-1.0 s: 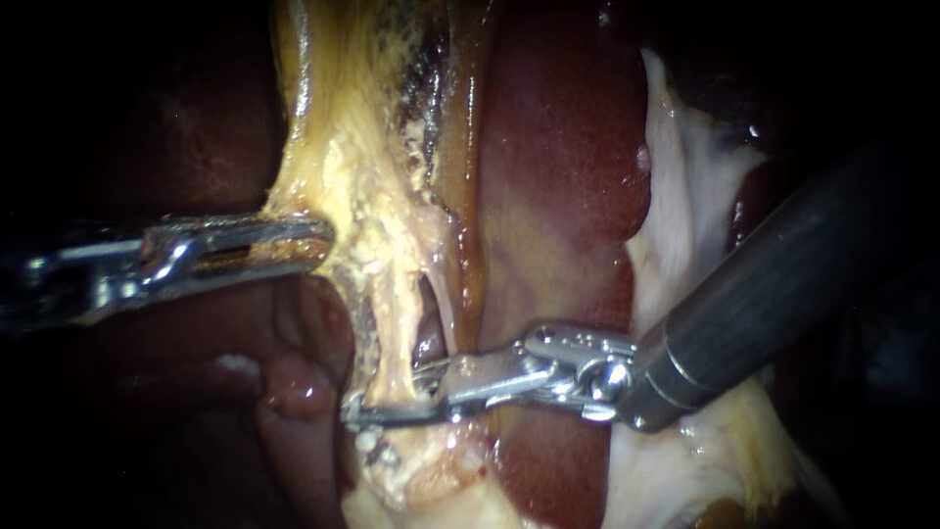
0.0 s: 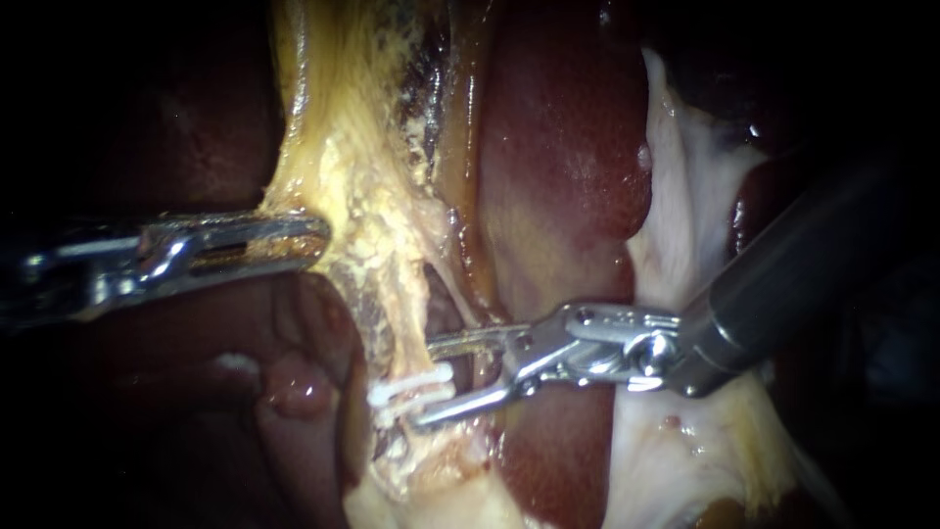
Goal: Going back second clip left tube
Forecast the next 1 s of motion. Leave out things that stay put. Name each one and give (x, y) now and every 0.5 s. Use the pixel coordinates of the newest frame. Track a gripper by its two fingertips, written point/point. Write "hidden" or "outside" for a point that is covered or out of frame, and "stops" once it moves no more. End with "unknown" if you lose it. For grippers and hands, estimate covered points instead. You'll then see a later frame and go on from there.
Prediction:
left gripper: (327, 226)/(323, 253) (330, 227)/(325, 254) (354, 229)/(350, 254)
right gripper: (408, 348)/(414, 423) (489, 287)/(498, 376) (533, 252)/(543, 347)

